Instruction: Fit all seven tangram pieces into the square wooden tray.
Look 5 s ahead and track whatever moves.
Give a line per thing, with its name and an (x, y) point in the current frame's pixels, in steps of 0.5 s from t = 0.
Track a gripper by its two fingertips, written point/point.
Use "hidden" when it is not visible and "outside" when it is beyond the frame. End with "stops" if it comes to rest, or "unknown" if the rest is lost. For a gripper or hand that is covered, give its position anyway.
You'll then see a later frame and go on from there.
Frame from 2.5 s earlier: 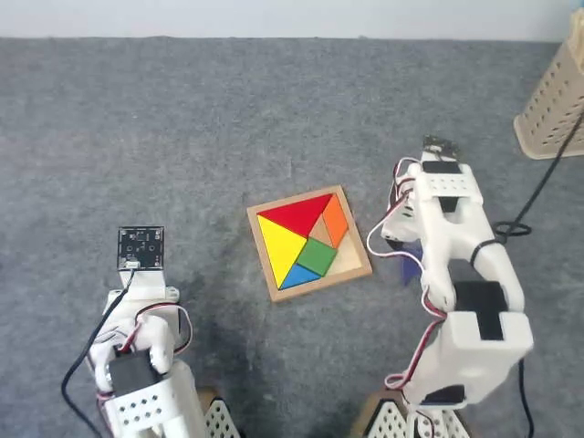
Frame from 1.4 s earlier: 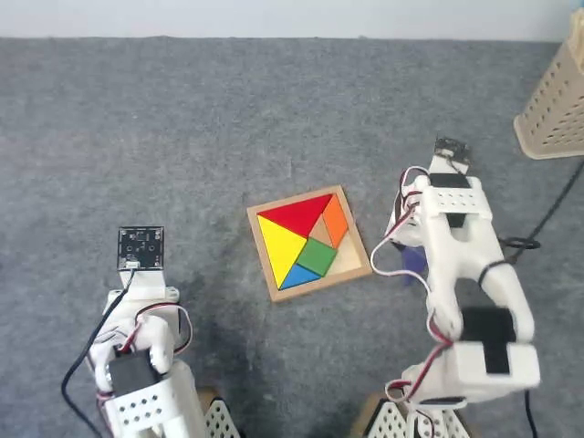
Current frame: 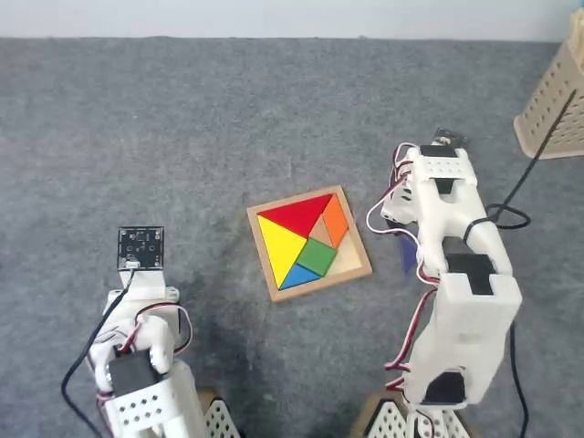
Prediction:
purple triangle tangram piece: (413, 250) (414, 254) (416, 258) (419, 263) (424, 268) (429, 274) (427, 269) (426, 263) (427, 262) (430, 260) (428, 253)
right gripper: (396, 233)/(437, 247) (396, 234)/(437, 242) (395, 235)/(437, 237) (398, 243)/(440, 243) (403, 256)/(444, 257) (408, 268)/(448, 270) (409, 266)/(450, 269) (412, 247)/(455, 253) (403, 258)/(445, 264) (412, 259)/(450, 268) (411, 239)/(449, 250)

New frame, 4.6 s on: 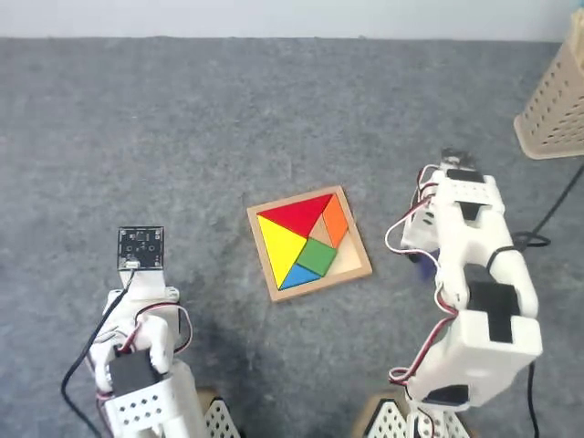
purple triangle tangram piece: (431, 260) (428, 253) (429, 253) (430, 256) (431, 259) (371, 246) (326, 251) (320, 257) (333, 259) (345, 258) (345, 258)
right gripper: (414, 259)/(452, 268) (408, 237)/(446, 249) (407, 234)/(445, 247) (416, 242)/(445, 252) (424, 252)/(441, 260) (365, 242)/(378, 242) (320, 248)/(332, 247) (314, 252)/(327, 252) (326, 249)/(343, 250) (347, 250)/(369, 252) (371, 265)/(396, 266)

